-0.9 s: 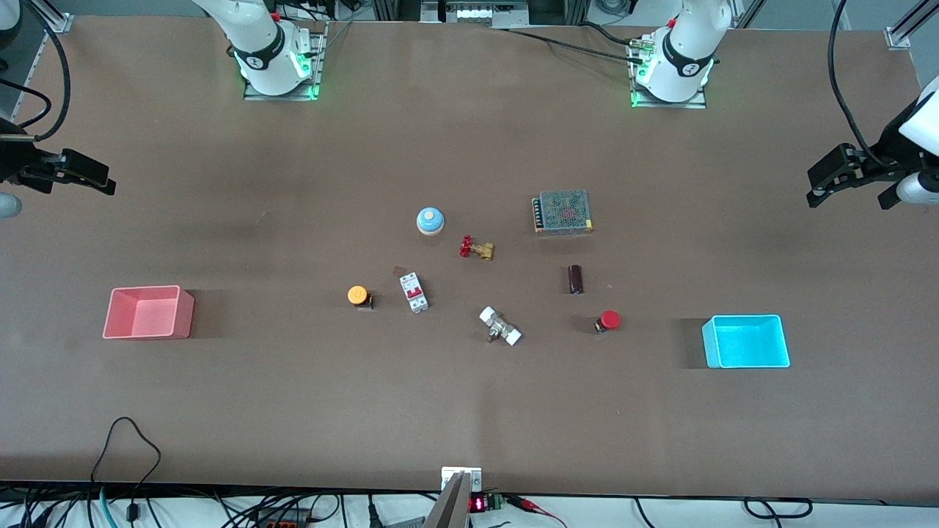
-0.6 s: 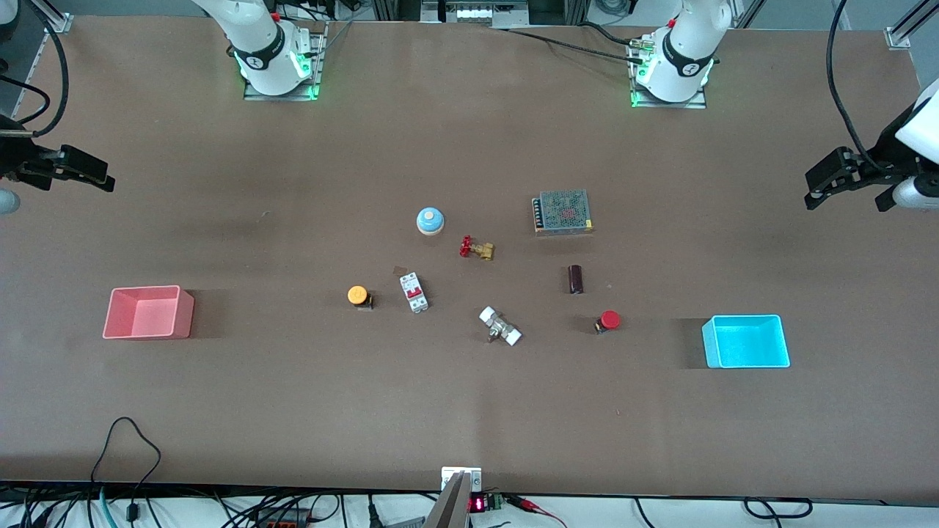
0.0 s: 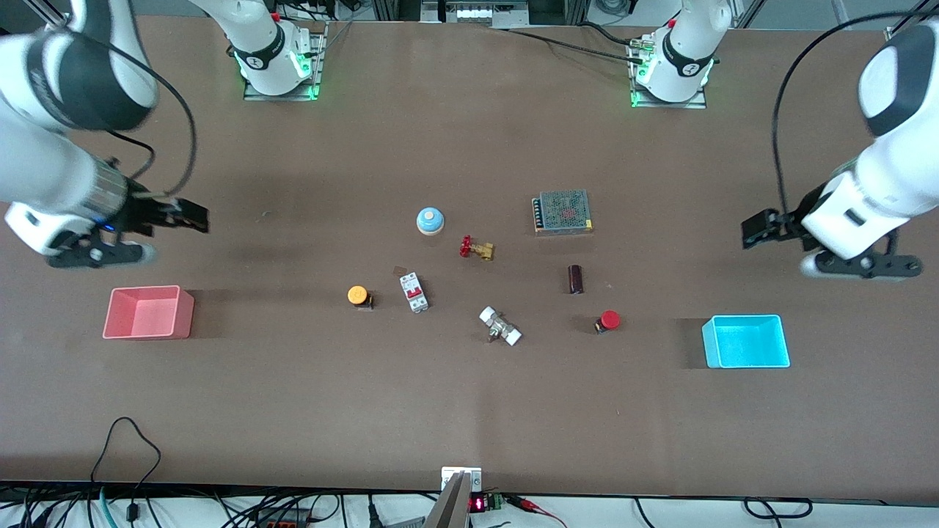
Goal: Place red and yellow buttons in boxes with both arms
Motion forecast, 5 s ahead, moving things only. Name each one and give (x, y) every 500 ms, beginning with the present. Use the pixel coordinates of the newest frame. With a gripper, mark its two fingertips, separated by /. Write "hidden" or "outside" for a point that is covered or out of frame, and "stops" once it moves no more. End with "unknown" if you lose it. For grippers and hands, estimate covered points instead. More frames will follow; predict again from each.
yellow button: (359, 298) (359, 298) (359, 298) (359, 298) hidden hidden hidden hidden hidden (114, 293) (119, 297)
red button: (607, 321) (607, 321) (607, 321) hidden hidden hidden (637, 337) (667, 338) (705, 339) (742, 340) (744, 338)
robot's left gripper: (746, 244)/(801, 246) (672, 293)/(719, 289) (608, 321)/(650, 313) (591, 324)/(630, 315) (593, 322)/(622, 316) (599, 322)/(617, 318) (619, 332)/(637, 328) (682, 343)/(702, 340) (736, 344)/(757, 345) (748, 338)/(768, 340) (735, 336)/(754, 337)
robot's right gripper: (154, 232)/(205, 229) (250, 283)/(296, 277) (315, 298)/(357, 292) (335, 301)/(374, 296) (338, 298)/(377, 295) (342, 296)/(375, 296) (347, 299)/(369, 299) (350, 304)/(368, 304) (257, 309)/(277, 312) (124, 291)/(146, 293) (106, 293)/(127, 294)

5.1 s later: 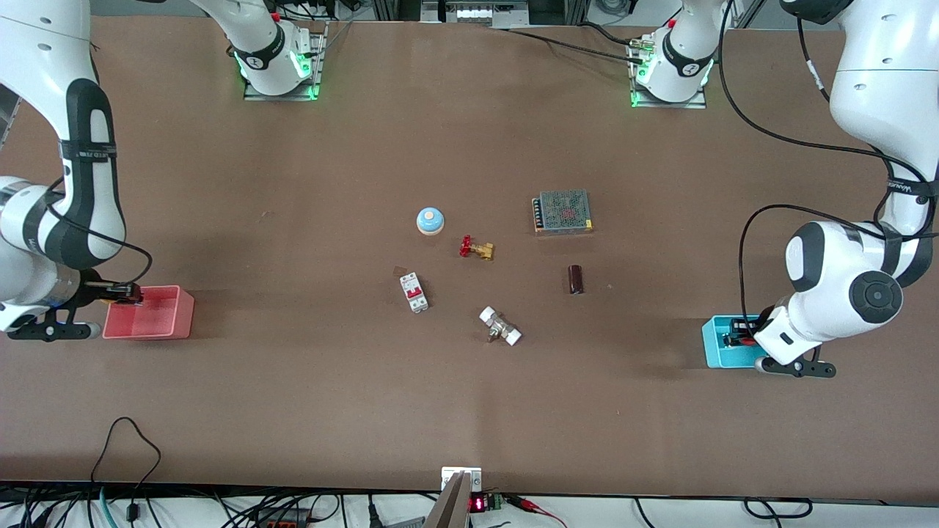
yellow button: (120, 298) hidden hidden hidden hidden hidden (150, 314) stops
robot's left gripper: (735, 336)/(754, 337) (732, 341)/(769, 343) (755, 345)/(805, 348) (785, 298)/(845, 300) (818, 236)/(886, 236) (818, 231)/(886, 231) (823, 225)/(891, 225) (830, 192)/(899, 193) (824, 190)/(891, 192) (819, 183)/(883, 185) (818, 180)/(883, 181)
robot's right gripper: (116, 296)/(136, 296) (129, 302)/(149, 302) (132, 307)/(152, 307) (138, 309)/(157, 310) (144, 312)/(163, 312) (134, 313)/(169, 313) (112, 306)/(156, 306) (75, 266)/(124, 262) (62, 243)/(114, 241) (32, 225)/(90, 225) (31, 198)/(89, 202)

